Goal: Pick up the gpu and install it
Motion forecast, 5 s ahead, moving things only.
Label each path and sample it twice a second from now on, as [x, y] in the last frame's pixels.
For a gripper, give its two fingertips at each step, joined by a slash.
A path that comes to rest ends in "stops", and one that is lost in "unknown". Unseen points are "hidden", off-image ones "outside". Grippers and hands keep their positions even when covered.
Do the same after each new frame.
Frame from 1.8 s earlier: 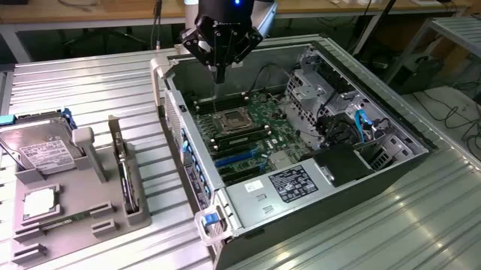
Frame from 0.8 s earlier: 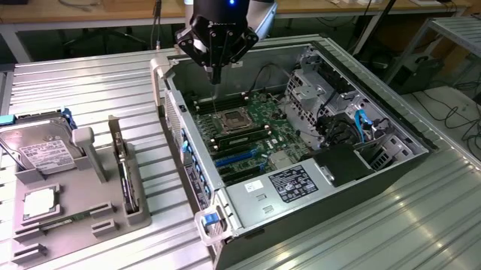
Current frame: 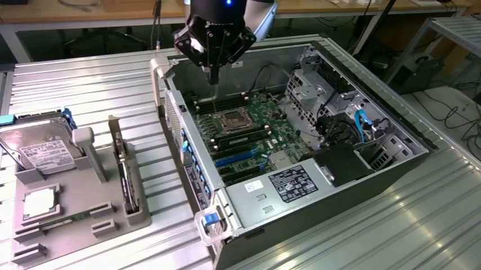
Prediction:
gripper: [213, 81]/[213, 81] [212, 81]/[212, 81] [210, 81]/[210, 81] [209, 82]/[209, 82] [207, 82]/[207, 82] [206, 82]/[206, 82] [205, 82]/[204, 82] [203, 83]/[203, 83] [202, 83]/[201, 83] stops

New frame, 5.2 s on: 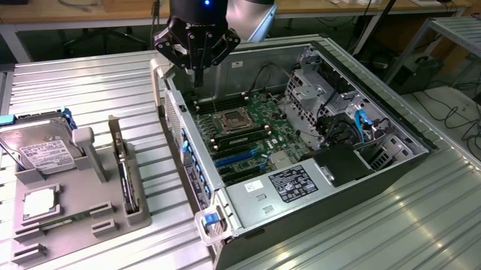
gripper: [198, 83]/[198, 83] [197, 84]/[196, 84] [195, 84]/[194, 84] [193, 84]/[193, 84] [191, 85]/[191, 85] [189, 85]/[189, 85] [187, 85]/[187, 86] [186, 86]/[185, 86] [184, 86]/[183, 86] stops

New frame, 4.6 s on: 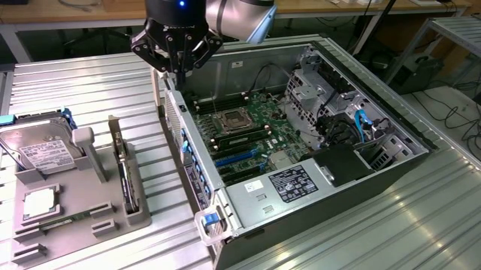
gripper: [182, 87]/[181, 87] [180, 87]/[179, 87] [178, 87]/[177, 87] [175, 88]/[175, 88] [173, 88]/[173, 88] [171, 89]/[170, 89] [168, 89]/[168, 90] [166, 90]/[165, 90] [164, 90]/[164, 90] [162, 91]/[162, 91] [160, 91]/[159, 91]

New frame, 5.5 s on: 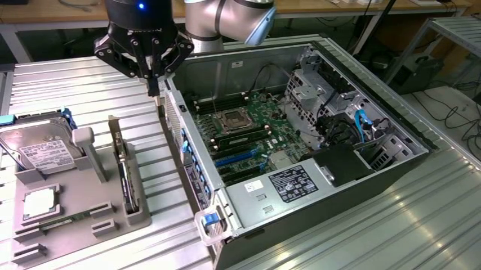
gripper: [156, 92]/[155, 92] [150, 94]/[150, 94] [146, 95]/[146, 95] [142, 97]/[141, 97] [138, 98]/[137, 99] [134, 100]/[133, 100] [129, 101]/[129, 101] [125, 103]/[124, 103] [119, 106]/[118, 106] [112, 108]/[112, 108] [105, 110]/[105, 110]

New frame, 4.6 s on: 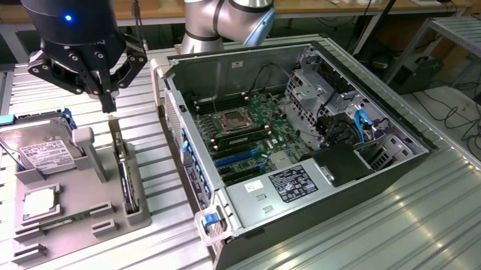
gripper: [111, 108]/[111, 108] [104, 110]/[104, 110] [97, 112]/[96, 112] [93, 113]/[92, 113] [93, 113]/[92, 113] [93, 113]/[92, 113] [97, 113]/[88, 114] [106, 111]/[78, 115] [113, 108]/[69, 116] [117, 112]/[69, 121] [119, 120]/[73, 129]

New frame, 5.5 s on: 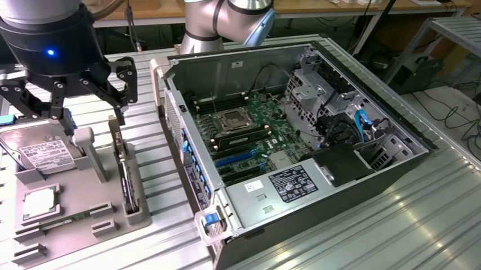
gripper: [120, 122]/[74, 131] [121, 124]/[76, 133] [122, 126]/[77, 135] [122, 128]/[77, 137] [123, 130]/[79, 139] [123, 132]/[79, 141] [124, 134]/[81, 143] [124, 135]/[81, 144] [125, 137]/[82, 146] [125, 139]/[83, 148] [126, 142]/[84, 151]

